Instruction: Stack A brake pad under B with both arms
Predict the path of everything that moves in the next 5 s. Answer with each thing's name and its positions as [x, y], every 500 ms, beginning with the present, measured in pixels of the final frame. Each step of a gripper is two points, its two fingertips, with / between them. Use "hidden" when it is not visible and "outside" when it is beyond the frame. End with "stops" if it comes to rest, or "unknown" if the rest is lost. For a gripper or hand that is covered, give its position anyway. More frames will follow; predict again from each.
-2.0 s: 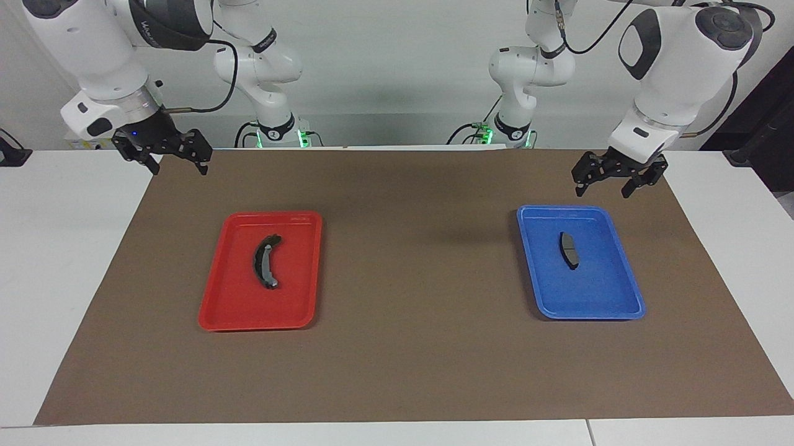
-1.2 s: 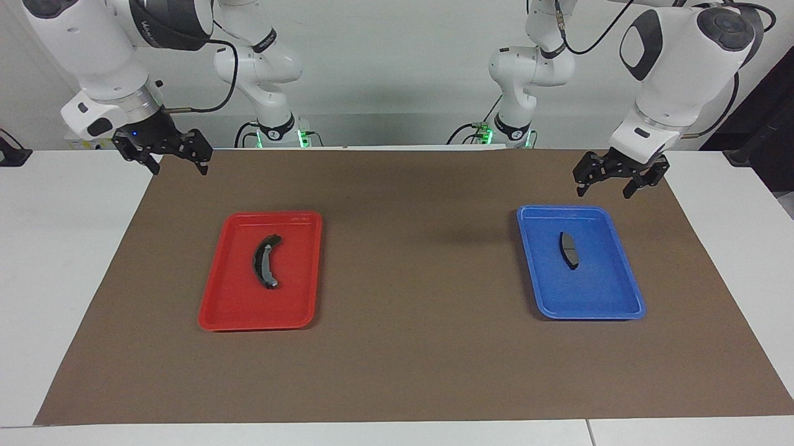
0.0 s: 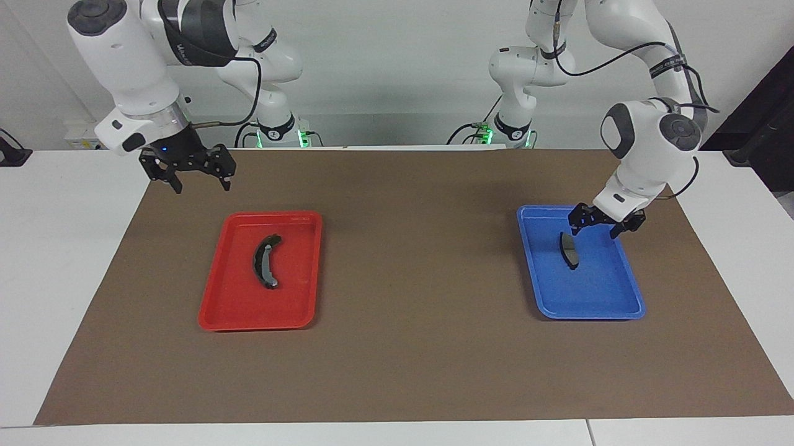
small dark brake pad: [569, 250] [569, 250] [569, 250] [569, 250] [569, 251] [571, 251] [587, 253] [514, 248] [450, 238] [413, 247] [399, 255]
robot's left gripper: [576, 234]/[611, 236] [556, 241]/[588, 243] [555, 244]/[586, 245] [554, 246]/[582, 247] [561, 247]/[575, 248] [562, 247]/[576, 248] [577, 245]/[592, 245] [505, 241]/[521, 241] [435, 231]/[450, 230] [400, 245]/[414, 244] [389, 253]/[403, 251]
robot's right gripper: [184, 191]/[228, 189] [211, 230]/[250, 227] [226, 245]/[262, 242] [239, 254]/[271, 251] [244, 264]/[274, 261] [247, 265]/[276, 262] [249, 264]/[275, 261] [255, 264]/[270, 262] [251, 265]/[266, 263] stops

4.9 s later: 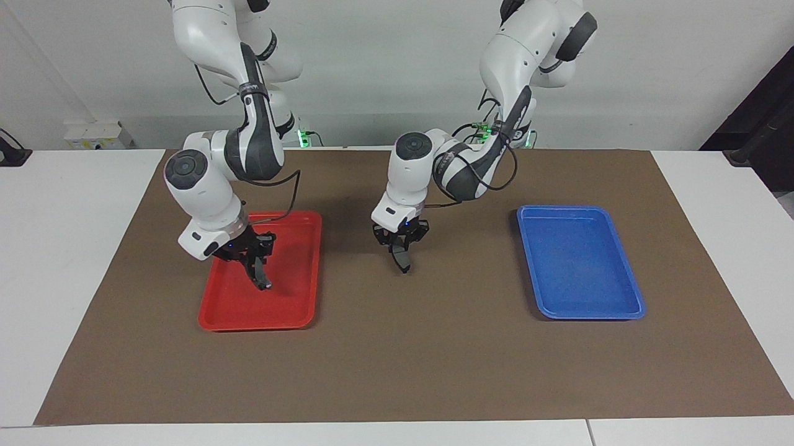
long curved brake pad: [257, 263] [257, 263] [260, 263] [262, 263] [294, 257] [350, 251] [396, 253] stops
robot's left gripper: [390, 252]/[404, 250] [387, 255]/[401, 254] [386, 255]/[402, 254] [391, 265]/[415, 262] [417, 255]/[453, 248] [505, 210]/[547, 207] [589, 189]/[632, 188] [580, 187]/[622, 187] [582, 178]/[624, 179] [575, 179]/[617, 179] [577, 180]/[618, 179]
robot's right gripper: [246, 264]/[263, 261] [246, 264]/[263, 261] [246, 264]/[263, 262] [251, 264]/[268, 261] [274, 257]/[291, 252] [341, 250]/[358, 247] [383, 255]/[399, 253] [380, 260]/[395, 257] [381, 259]/[396, 256] [383, 258]/[397, 255] [387, 254]/[401, 251]

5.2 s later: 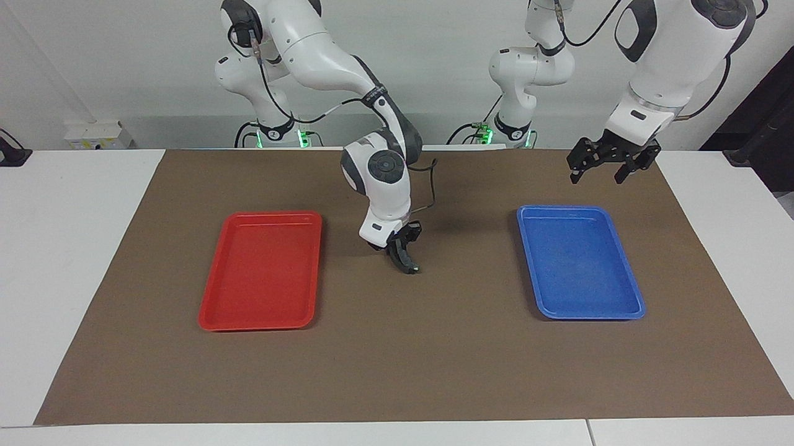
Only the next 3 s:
robot's right gripper: [388, 253]/[403, 249] [376, 253]/[408, 245] [291, 245]/[330, 244] [202, 206]/[243, 209] [169, 179]/[212, 182] [167, 178]/[209, 182] [163, 175]/[205, 179]

